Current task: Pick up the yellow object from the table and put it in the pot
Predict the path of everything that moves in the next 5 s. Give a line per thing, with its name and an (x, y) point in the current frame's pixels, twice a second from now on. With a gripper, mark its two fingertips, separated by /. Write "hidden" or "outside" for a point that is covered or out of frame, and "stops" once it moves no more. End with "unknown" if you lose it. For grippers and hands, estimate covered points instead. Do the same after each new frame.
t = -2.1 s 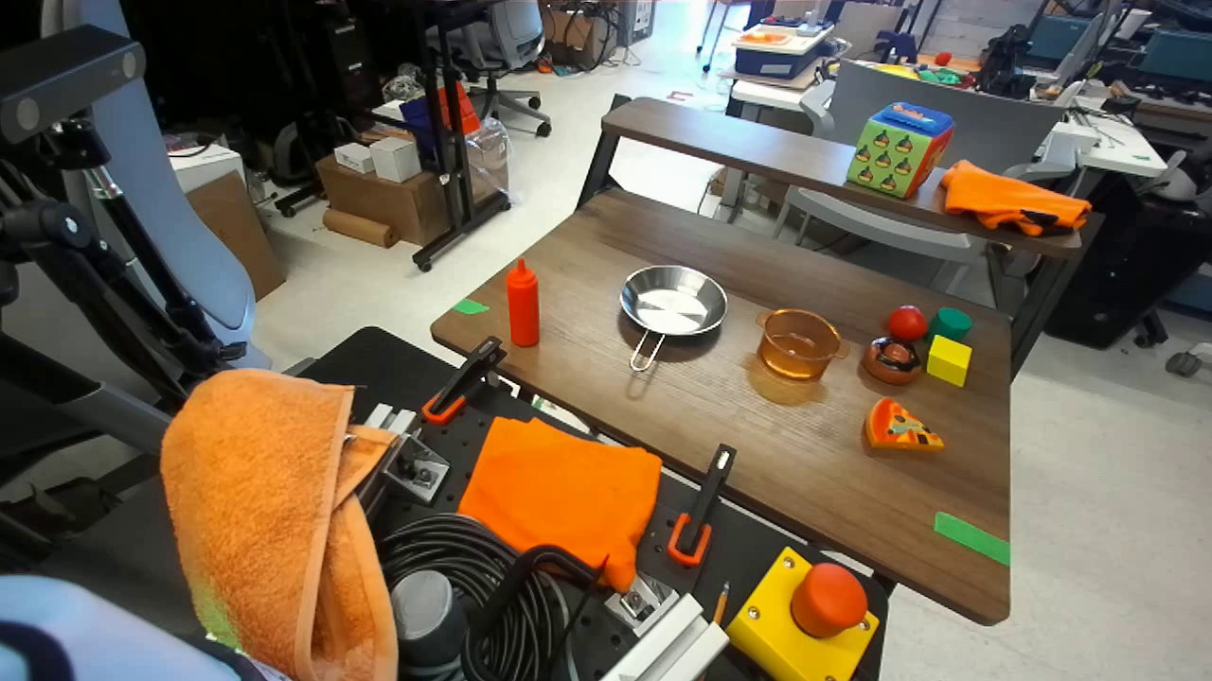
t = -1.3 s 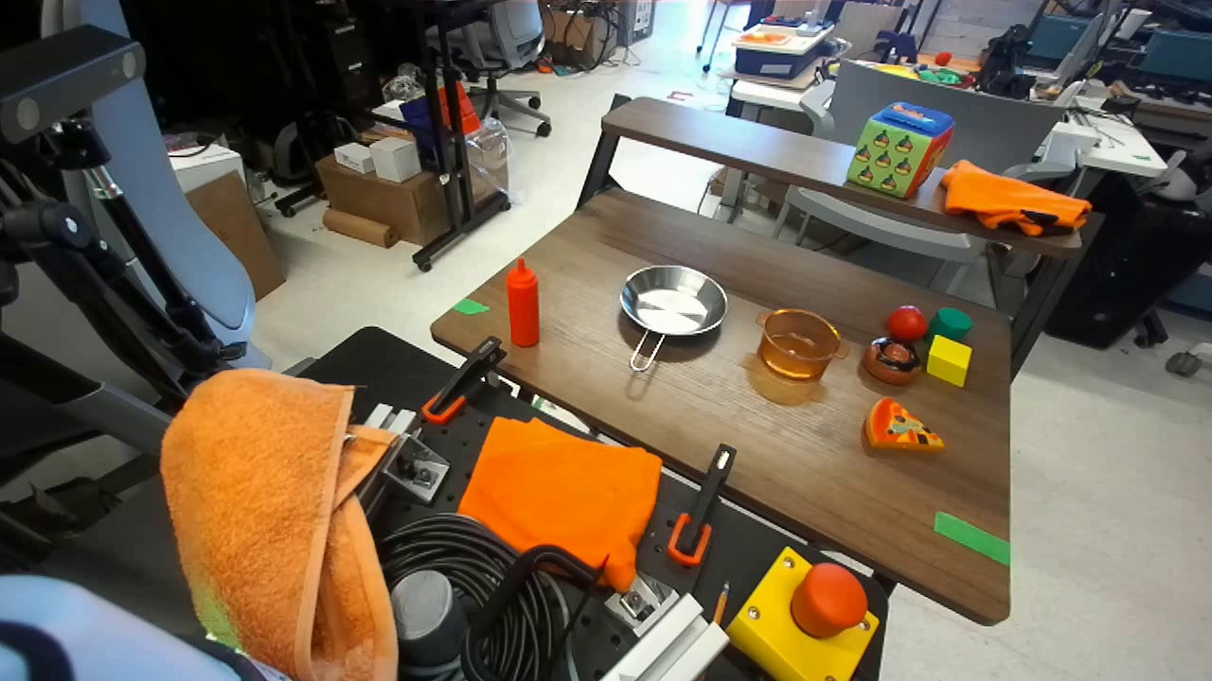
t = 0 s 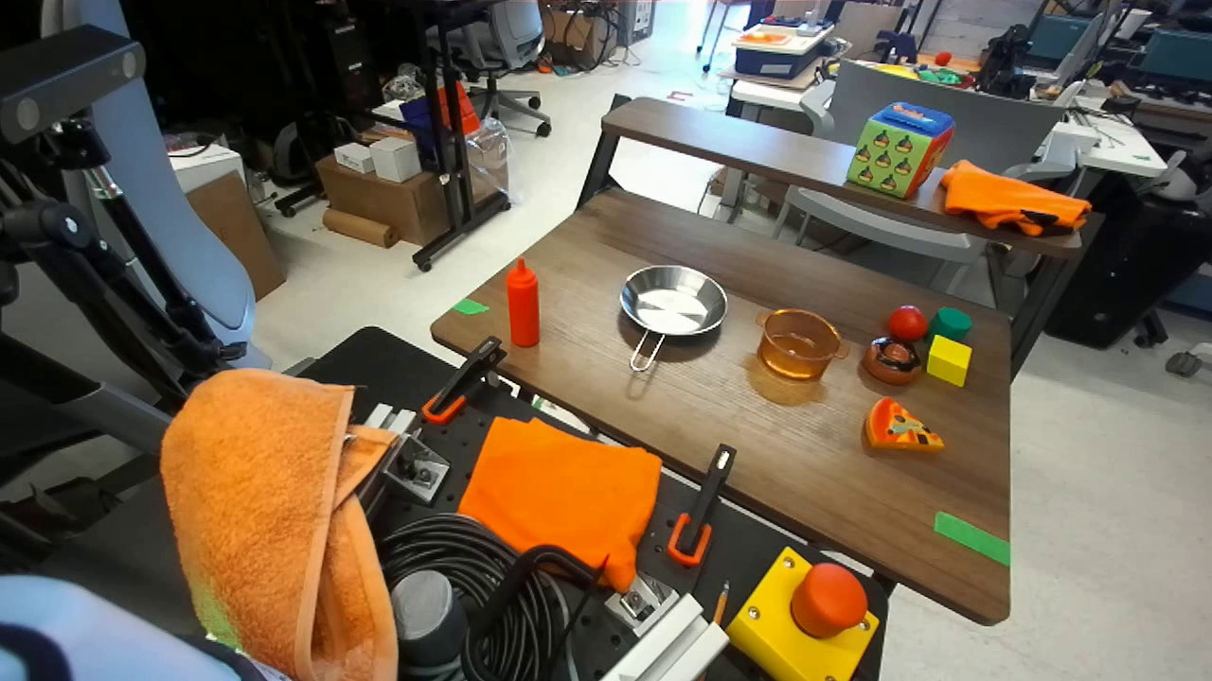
gripper: (1194, 9)/outside outside outside outside outside outside/(1091, 29) (1199, 38)/(992, 28) outside/(1039, 15) outside outside outside

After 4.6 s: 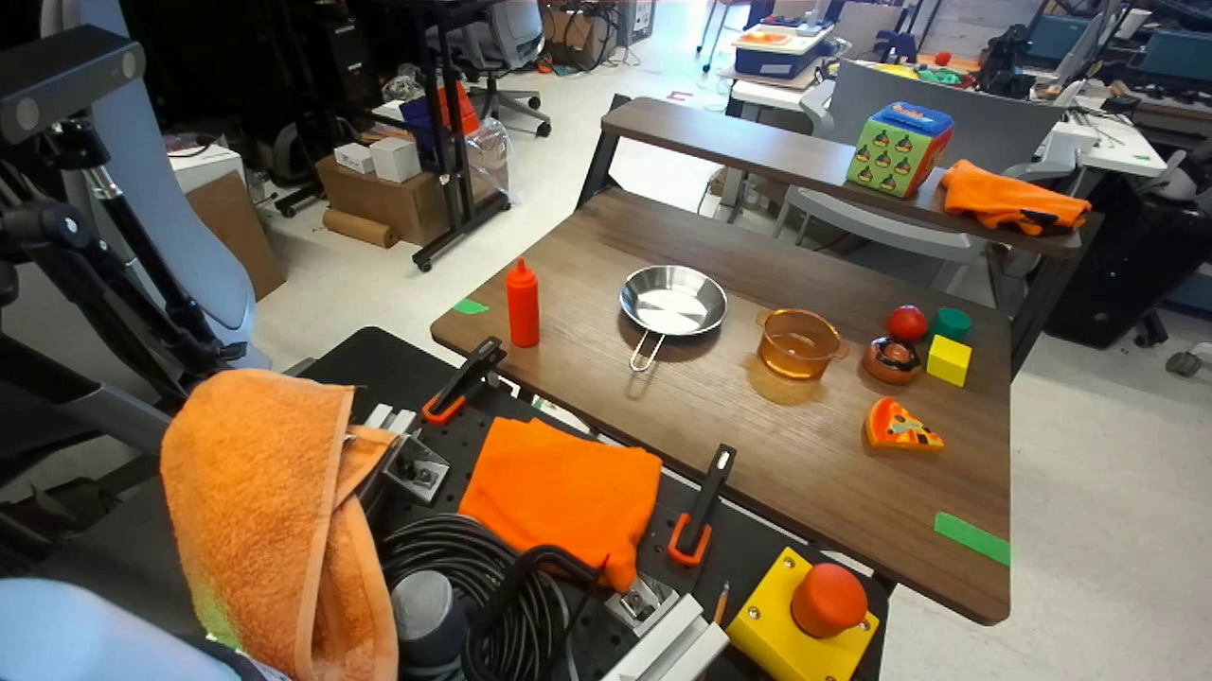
gripper: outside (1207, 45)/(1088, 7) (1187, 84)/(1056, 55) outside/(1070, 50) (1197, 46)/(1057, 23) outside/(1088, 40) outside/(1100, 75) (1176, 143)/(1043, 119) outside/(1085, 77) outside/(1106, 42) outside/(1105, 96)

